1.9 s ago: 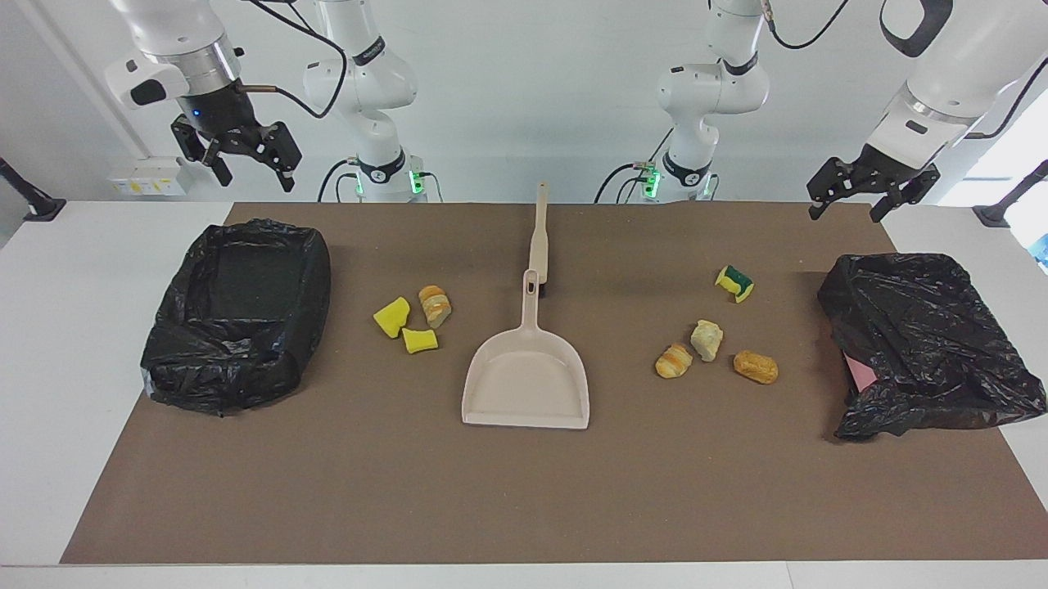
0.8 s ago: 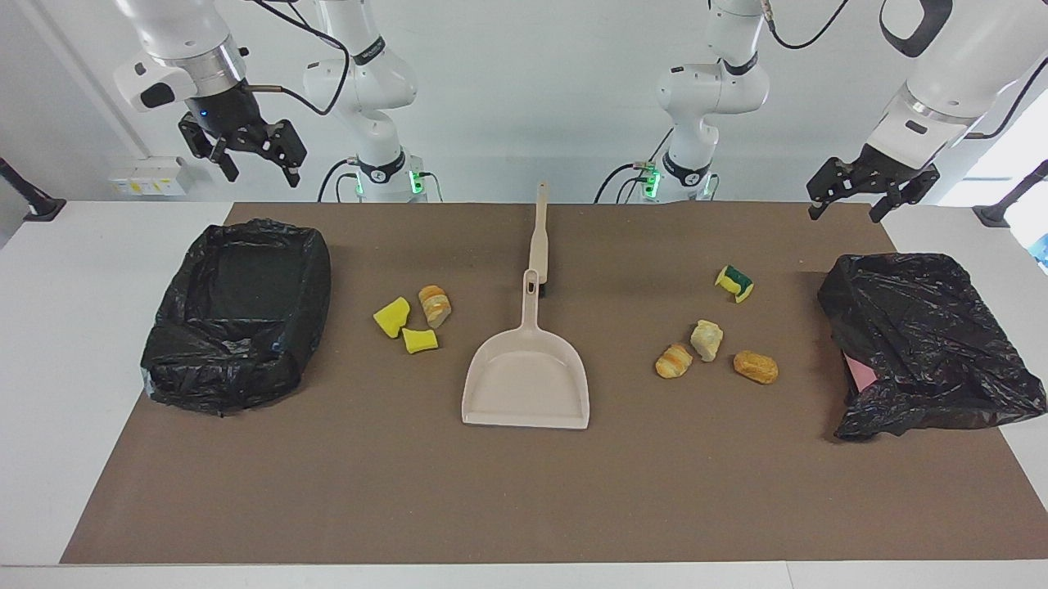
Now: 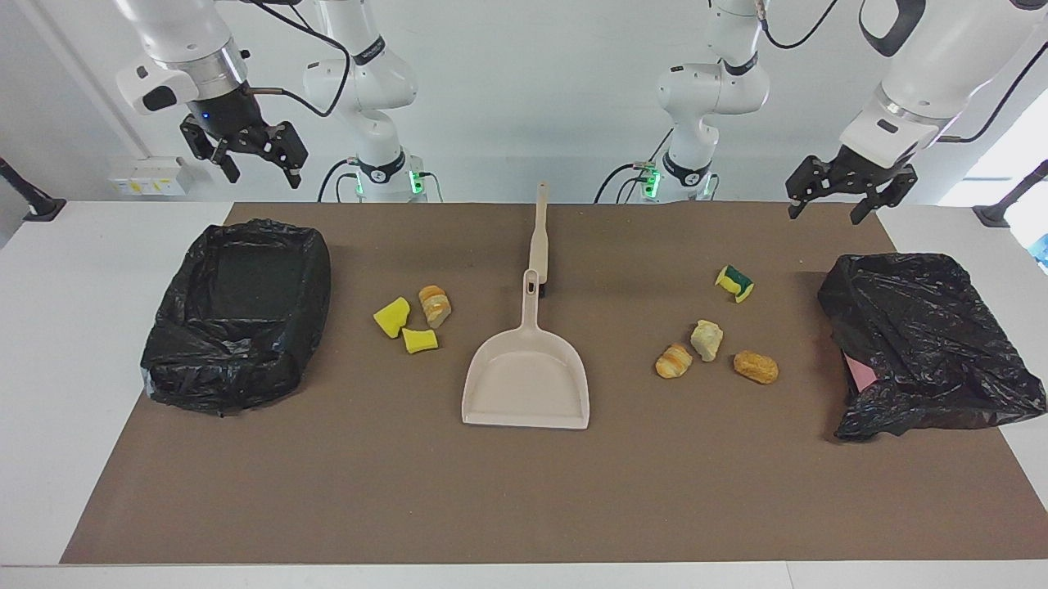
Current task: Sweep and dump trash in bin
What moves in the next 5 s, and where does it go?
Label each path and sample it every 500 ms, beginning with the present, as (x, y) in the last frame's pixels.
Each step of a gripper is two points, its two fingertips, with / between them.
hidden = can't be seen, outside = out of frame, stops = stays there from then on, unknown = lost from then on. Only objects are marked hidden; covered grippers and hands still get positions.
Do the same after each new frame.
beige hand brush: (539, 245) (539, 245) (539, 245) (539, 245) (539, 245) (539, 245) (539, 245) (539, 245) (539, 246) (542, 247) (586, 256)
robot's left gripper: (795, 214)/(852, 219) (713, 198)/(768, 208) (635, 200)/(685, 210) (589, 208)/(634, 219) (544, 218)/(584, 226) (526, 214)/(564, 224) (521, 208)/(554, 216) (524, 209)/(552, 215) (527, 211)/(554, 217) (537, 214)/(548, 216) (571, 214)/(583, 214)

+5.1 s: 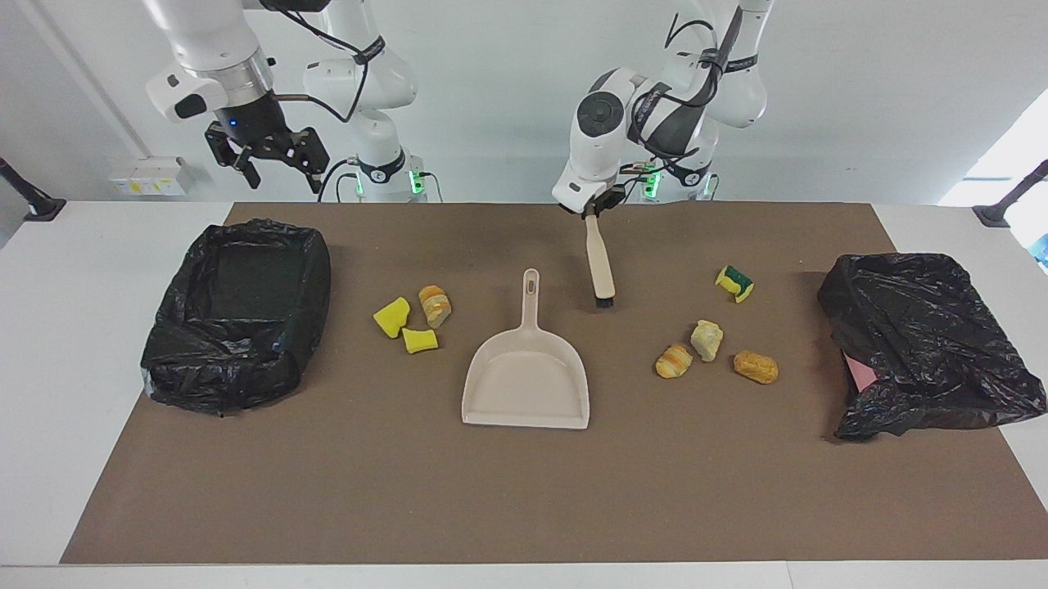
beige dustpan: (526, 370) (526, 370) (526, 370) (526, 370) (525, 370) (526, 365) (537, 344) (537, 324) (551, 315) (560, 320) (562, 322)
beige hand brush: (599, 259) (671, 262) (717, 252) (734, 256) (732, 278) (710, 292) (672, 295) (697, 314) (782, 341) (795, 354) (745, 351)
green and yellow sponge: (735, 283) (735, 283) (735, 283) (734, 288) (724, 305) (693, 316) (646, 317) (637, 317) stops
small striped croissant: (673, 360) (673, 360) (673, 360) (673, 360) (673, 361) (669, 366) (660, 377) stops
pale bread piece: (706, 339) (706, 339) (706, 339) (706, 339) (702, 339) (685, 343) (655, 346) stops
golden brown bread roll: (755, 366) (755, 366) (755, 366) (755, 366) (755, 366) (755, 366) (755, 366) (755, 366) (755, 366) (755, 366) (719, 358)
robot's left gripper: (583, 217)/(594, 215) (631, 225)/(641, 218) (678, 221)/(686, 212) (699, 234)/(706, 226) (702, 254)/(710, 249) (680, 258)/(690, 256) (654, 254)/(665, 255) (676, 269)/(687, 269) (766, 301)/(778, 301) (783, 314)/(795, 315) (727, 310)/(739, 310)
robot's right gripper: (260, 185)/(316, 190) (382, 237)/(434, 243) (474, 297)/(521, 304) (500, 298)/(544, 304) (508, 301)/(541, 304) (514, 306)/(529, 305) (468, 307)/(480, 297) (462, 303)/(467, 291) (487, 295)/(491, 284) (495, 296)/(500, 286) (495, 296)/(500, 286)

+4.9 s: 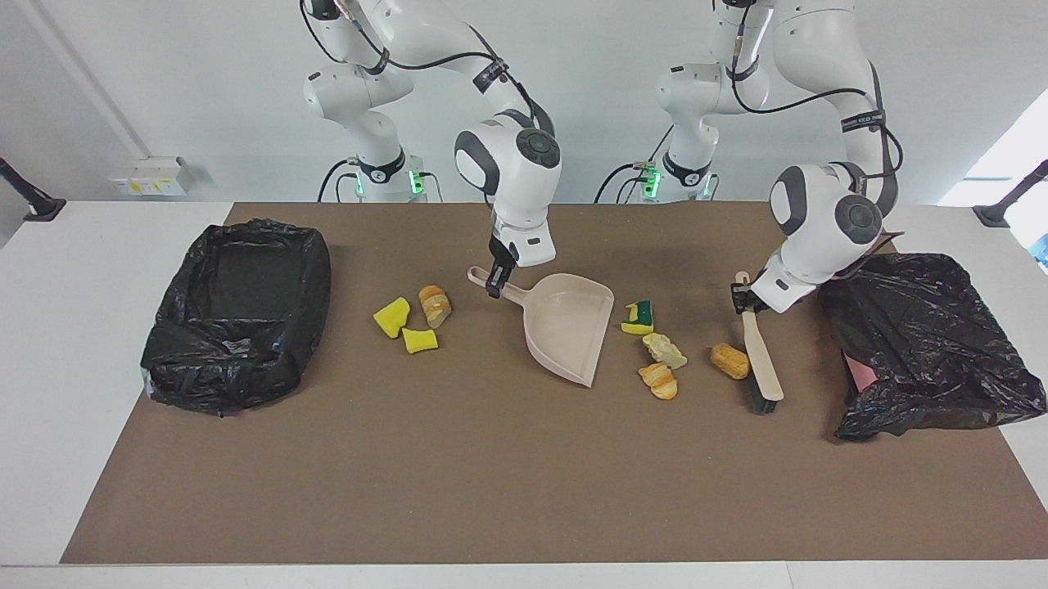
beige dustpan: (562, 322) (562, 322) (562, 322) (562, 322) (562, 322) (563, 324) (563, 324) (563, 324) (560, 325) (546, 325) (483, 320)
beige hand brush: (758, 353) (688, 339) (619, 313) (602, 304) (615, 314) (656, 347) (640, 339) (620, 312) (616, 303) (614, 295) (620, 289)
green and yellow sponge: (637, 317) (637, 317) (608, 298) (593, 290) (588, 290) (607, 310) (618, 326) (598, 308) (589, 308) (572, 307) (517, 303)
small striped croissant: (658, 380) (655, 380) (613, 375) (614, 375) (614, 375) (614, 375) (609, 370) (593, 354) (580, 351) (557, 348) (490, 343)
pale bread piece: (663, 349) (644, 345) (576, 328) (547, 328) (542, 326) (542, 327) (542, 327) (542, 328) (540, 330) (525, 331) (458, 323)
golden brown bread roll: (730, 360) (669, 350) (596, 329) (570, 321) (570, 321) (570, 322) (570, 322) (569, 323) (564, 319) (548, 314) (485, 307)
robot's left gripper: (739, 312)/(751, 312) (670, 298)/(682, 298) (613, 273)/(624, 274) (588, 253)/(600, 256) (611, 268)/(623, 270) (657, 304)/(669, 308) (651, 299)/(662, 304) (622, 271)/(633, 277) (605, 260)/(616, 266) (612, 257)/(624, 261) (614, 255)/(626, 256)
robot's right gripper: (495, 296)/(500, 286) (495, 296)/(500, 286) (495, 296)/(500, 286) (495, 297)/(500, 286) (495, 297)/(500, 286) (497, 295)/(503, 285) (497, 295)/(504, 285) (497, 295)/(503, 285) (497, 295)/(503, 285) (492, 294)/(499, 284) (432, 285)/(441, 274)

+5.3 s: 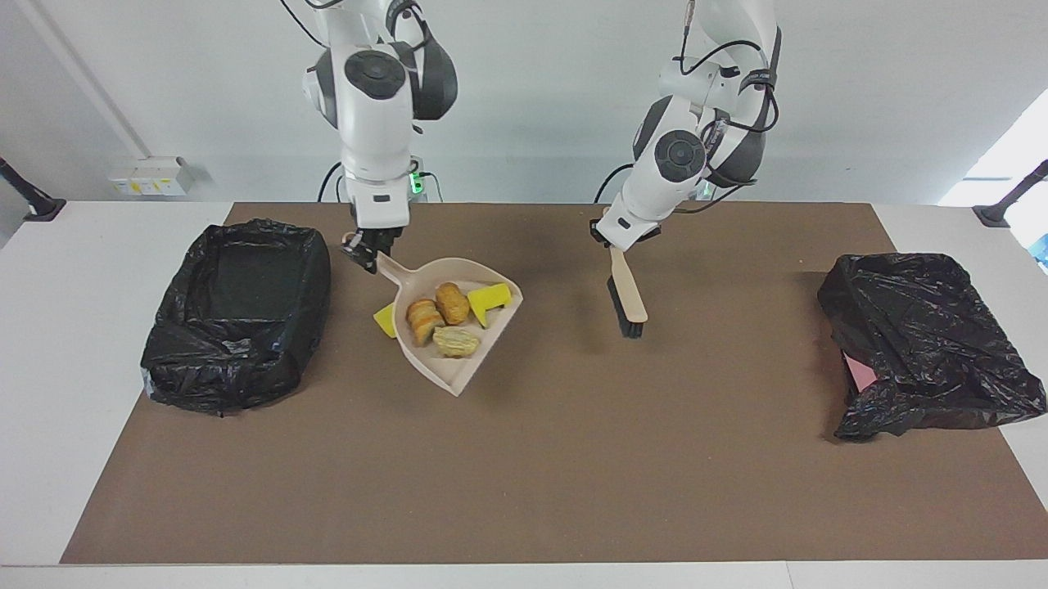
beige dustpan: (450, 317) (290, 273) (215, 257) (211, 256) (200, 248) (195, 245) (200, 233) (243, 209) (351, 260) (467, 314) (557, 377)
beige hand brush: (624, 286) (593, 262) (579, 253) stops
green and yellow sponge: (488, 301) (338, 257) (264, 241) (261, 239) (253, 233) (255, 243) (259, 256) stops
small striped croissant: (455, 340) (299, 300) (232, 285) (253, 304) (265, 330) stops
pale bread piece: (422, 319) (268, 276) (197, 265) (232, 283) (259, 296) stops
golden brown bread roll: (452, 303) (299, 261) (234, 253) (266, 267) (284, 263) stops
robot's left gripper: (606, 244)/(618, 243) (574, 221)/(586, 220) (564, 215)/(574, 214) (563, 217)/(574, 216) (556, 219)/(582, 215) (580, 255)/(617, 247) (636, 302)/(676, 298) (692, 326)/(736, 327) (765, 314)/(810, 318) (787, 307)/(833, 308) (805, 263)/(858, 266)
robot's right gripper: (364, 268)/(376, 257) (200, 228)/(214, 217) (114, 216)/(126, 204) (122, 224)/(130, 210) (111, 208)/(118, 194) (110, 200)/(120, 187) (120, 184)/(128, 172) (167, 118)/(181, 111) (309, 167)/(326, 164) (442, 236)/(459, 235) (535, 298)/(551, 296)

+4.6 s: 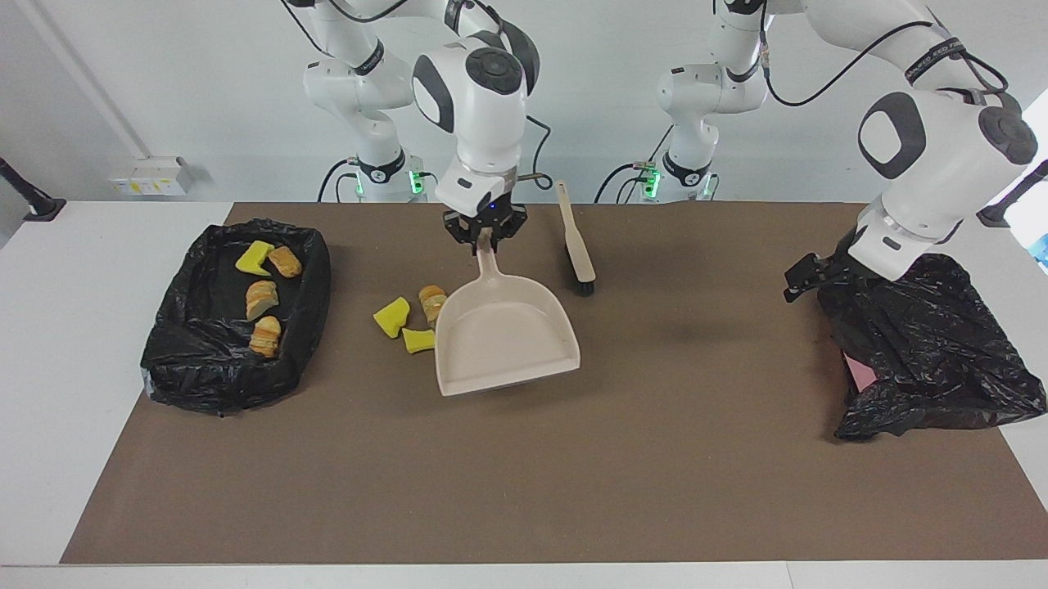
beige dustpan: (503, 329) (574, 392) (582, 411) stops
beige hand brush: (576, 249) (576, 249) hidden (576, 249) (576, 249) (576, 249) (576, 249) (581, 247) (567, 245) (488, 245) (388, 274)
robot's left gripper: (790, 299)/(838, 300) (809, 254)/(863, 258) (813, 246)/(867, 247) (821, 228)/(877, 228) (821, 229)/(877, 229) (815, 229)/(871, 229) (793, 230)/(849, 233) (719, 268)/(774, 275) (634, 306)/(685, 311) (573, 327)/(621, 329) (546, 339)/(591, 339)
robot's right gripper: (473, 251)/(489, 249) (545, 315)/(561, 313) (555, 341)/(571, 340) (550, 318)/(591, 314) (550, 242)/(594, 237) (548, 210)/(585, 201) (547, 212)/(580, 203) (558, 208)/(567, 206) (550, 209)/(560, 207) (479, 192)/(491, 193) (385, 222)/(398, 224)

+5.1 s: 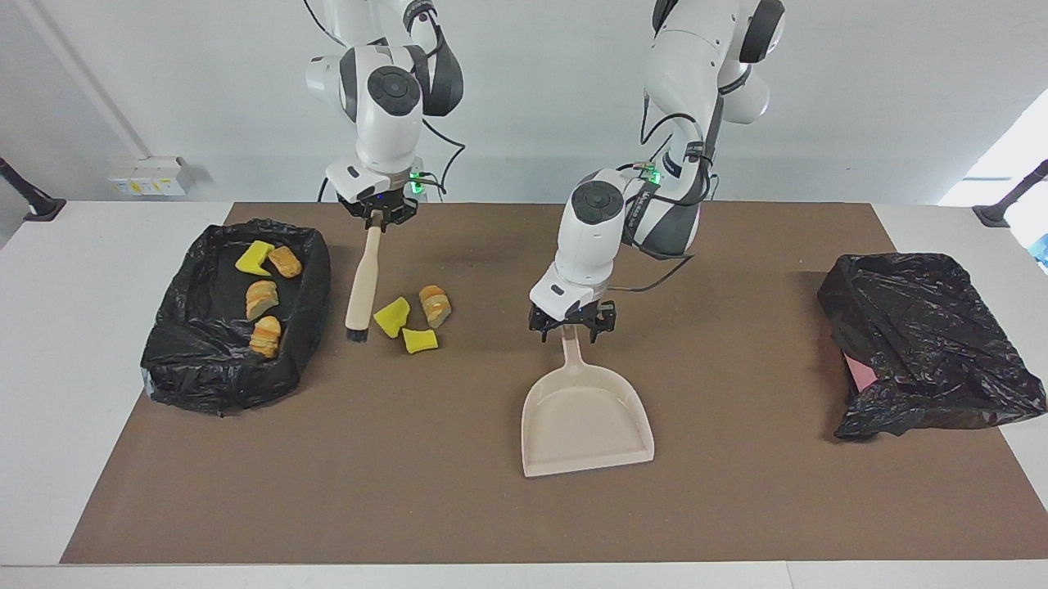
beige dustpan: (585, 414) (575, 414) (613, 416) (643, 408) (656, 381) (642, 347) (612, 322) (588, 311) (576, 312) (575, 318) (571, 319)
beige hand brush: (364, 283) (362, 302) (407, 304) (422, 298) (398, 281) (434, 285) (475, 286) (510, 281) (518, 274) (466, 295) (426, 337)
yellow sponge piece: (391, 316) (391, 316) (427, 308) (448, 308) (449, 308) (462, 312) (497, 314) (541, 318) (565, 322) stops
yellow sponge piece: (419, 340) (419, 340) (432, 340) (447, 343) (447, 344) (447, 344) (457, 347) stops
tan and orange bread piece: (434, 304) (434, 304) (448, 298) (463, 291) (463, 291) (469, 291) (500, 292) (544, 291) (570, 292) stops
robot's left gripper: (546, 339)/(590, 340) (561, 343)/(576, 343) (602, 339)/(619, 340) (660, 328)/(677, 334) (712, 320)/(725, 333) (718, 318)/(724, 333) (680, 304)/(683, 318) (647, 296)/(648, 308) (641, 301)/(642, 312) (640, 299)/(644, 311) (628, 287)/(634, 298)
robot's right gripper: (368, 227)/(381, 229) (361, 248)/(374, 250) (401, 256)/(413, 256) (423, 249)/(435, 250) (389, 226)/(401, 228) (434, 236)/(445, 236) (467, 248)/(478, 247) (507, 249)/(517, 248) (540, 239)/(550, 237) (436, 245)/(448, 246) (403, 303)/(414, 301)

